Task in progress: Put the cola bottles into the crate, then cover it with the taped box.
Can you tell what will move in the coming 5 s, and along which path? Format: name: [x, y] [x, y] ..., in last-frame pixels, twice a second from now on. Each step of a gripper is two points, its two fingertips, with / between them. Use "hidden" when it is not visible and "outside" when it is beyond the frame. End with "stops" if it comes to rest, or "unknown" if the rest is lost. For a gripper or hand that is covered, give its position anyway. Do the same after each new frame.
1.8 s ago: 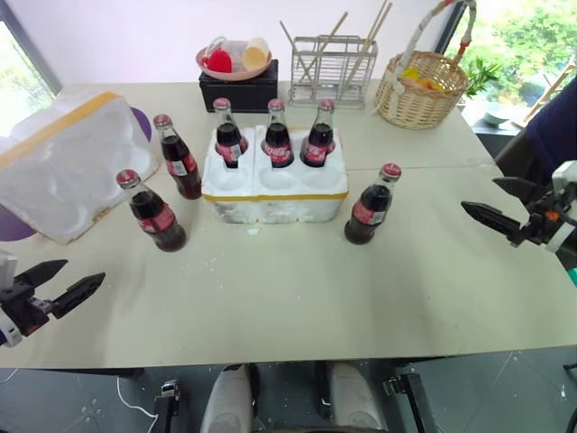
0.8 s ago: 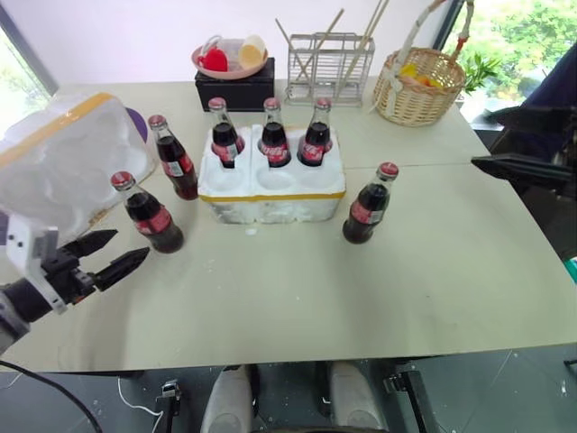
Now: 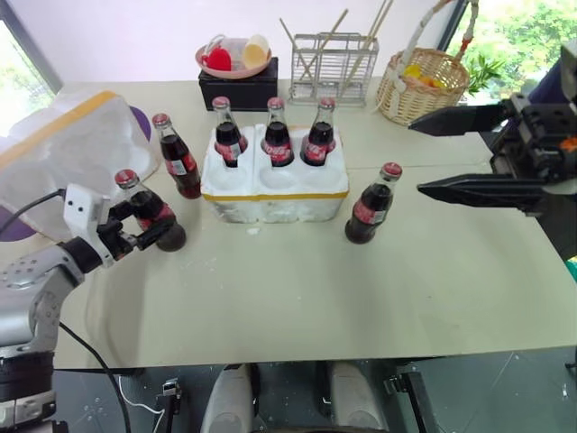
glass cola bottle: [151, 213] [184, 163] [217, 112] [261, 117] [284, 150] [284, 163] [283, 165] [283, 165] [283, 165] [287, 164] [291, 163]
glass cola bottle: [178, 160] [181, 158] [184, 157] [186, 156] [186, 156] [186, 156] [186, 156] [186, 157] [186, 158] [206, 156] [233, 147]
glass cola bottle: [371, 207] [374, 207] [377, 207] [378, 207] [378, 207] [378, 207] [378, 207] [378, 207] [378, 207] [381, 207] [385, 207]
white foam box with yellow tape: [68, 164] [71, 162] [74, 160] [75, 159] [75, 159] [75, 159] [75, 159] [75, 159] [75, 159] [78, 156] [82, 151]
left gripper: [144, 198]/[176, 217] [180, 153]/[210, 170] [216, 108]/[245, 122] [261, 112]/[285, 130] [285, 146]/[303, 167] [238, 129]/[262, 152] [176, 121]/[207, 140] [179, 137]/[206, 152] [182, 153]/[206, 163] [205, 153]/[225, 169] [236, 148]/[252, 169]
right gripper: [408, 127]/[417, 187] [416, 125]/[416, 178] [425, 123]/[415, 170] [439, 126]/[419, 167] [442, 134]/[418, 172] [428, 140]/[408, 181] [409, 147]/[395, 193] [406, 148]/[391, 193] [403, 148]/[388, 193] [406, 150]/[389, 194] [410, 153]/[390, 196]

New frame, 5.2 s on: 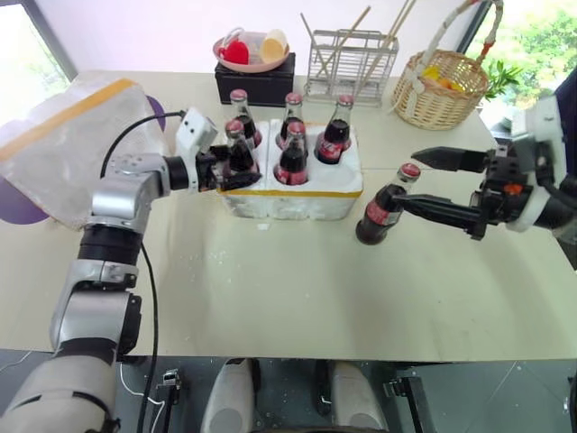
glass cola bottle: [292, 162] [292, 162] [292, 162] [287, 163] [282, 163] [279, 163] [279, 163] [279, 163] [280, 163] [284, 163] [287, 162]
glass cola bottle: [241, 161] [242, 162] [242, 162] [236, 163] [231, 164] [226, 164] [226, 164] [226, 164] [228, 164] [231, 163] [234, 162]
glass cola bottle: [386, 207] [386, 207] [386, 207] [372, 178] [359, 149] [343, 125] [334, 142] [325, 158] [323, 165] [328, 164] [331, 164]
white foam box with yellow tape: [83, 151] [83, 151] [83, 151] [78, 154] [74, 158] [70, 161] [70, 161] [70, 161] [71, 159] [74, 157] [77, 156]
left gripper: [243, 152]/[262, 176] [206, 105]/[222, 137] [253, 196]/[260, 238] [251, 188]/[260, 230] [248, 180]/[260, 222] [246, 174]/[261, 216] outside outside outside outside [9, 198]/[23, 217]
right gripper: [411, 155]/[391, 198] [449, 191]/[426, 226] [419, 212]/[391, 229] [394, 182]/[369, 200] [370, 152]/[346, 171] [343, 127]/[324, 144] [378, 119]/[361, 147] [413, 111]/[398, 149] [422, 115]/[408, 157] [428, 125]/[409, 165] [429, 133]/[408, 170]

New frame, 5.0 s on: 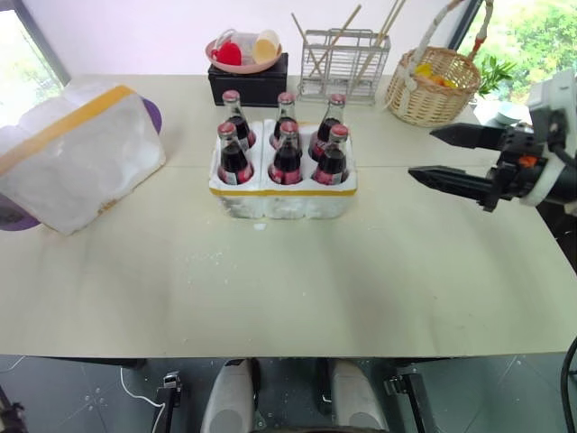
white foam box with yellow tape: [77, 156] [77, 153] [86, 154] [85, 154] [87, 152] [87, 152] [87, 148] [88, 146] [88, 146] [90, 146] [119, 47]
left gripper: [9, 198]/[23, 217] [10, 191]/[23, 210] [15, 188]/[32, 207] [5, 176]/[14, 195] [16, 189]/[30, 220] [34, 187]/[52, 219] [34, 180]/[50, 206] [42, 184]/[61, 213] [42, 190]/[57, 207] [41, 191]/[48, 199] [72, 107]/[78, 115]
right gripper: [429, 133]/[408, 170] [424, 137]/[401, 174] [421, 151]/[398, 186] [424, 152]/[398, 187] [426, 151]/[401, 184] [423, 150]/[400, 186] [423, 148]/[399, 186] [421, 153]/[398, 190] [422, 153]/[398, 190] [420, 153]/[397, 190] [424, 156]/[400, 195]

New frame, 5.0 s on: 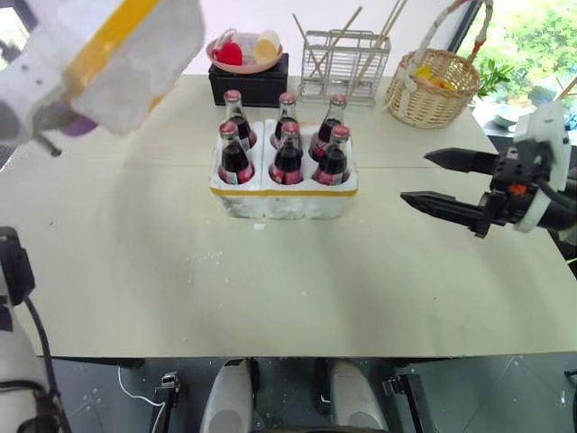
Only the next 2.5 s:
white foam box with yellow tape: [119, 47] [248, 41] [264, 78] [290, 113] [293, 126] [290, 131]
left gripper: [72, 107]/[78, 115] [160, 71]/[163, 80] [158, 70]/[161, 79] [188, 96]/[190, 106] [196, 124]/[201, 140] [163, 135]/[180, 180]
right gripper: [424, 156]/[400, 195] [421, 161]/[397, 196] [420, 157]/[395, 192] [418, 161]/[393, 196] [418, 162]/[393, 196] [421, 171]/[396, 204]

